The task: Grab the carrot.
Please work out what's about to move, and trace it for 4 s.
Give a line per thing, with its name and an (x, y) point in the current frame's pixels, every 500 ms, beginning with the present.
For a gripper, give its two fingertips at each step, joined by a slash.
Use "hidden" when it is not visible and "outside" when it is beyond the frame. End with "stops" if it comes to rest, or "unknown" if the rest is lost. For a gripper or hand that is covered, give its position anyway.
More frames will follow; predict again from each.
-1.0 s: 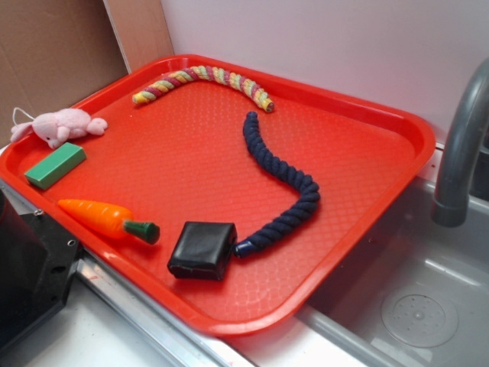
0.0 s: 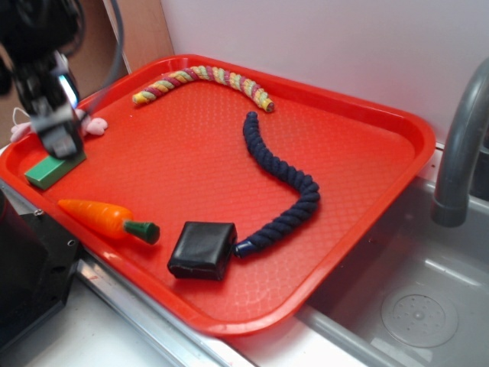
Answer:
orange toy carrot: (107, 219) (107, 219) (118, 224) (144, 191) (148, 187) (146, 167) (121, 79) (102, 8) hidden
robot's right gripper: (85, 110)/(88, 145) (113, 182)/(110, 229) (107, 201)/(104, 244) (128, 189)/(127, 228) (128, 194)/(128, 229) (129, 202)/(132, 225) (115, 147)/(124, 167) (57, 6)/(82, 19) outside

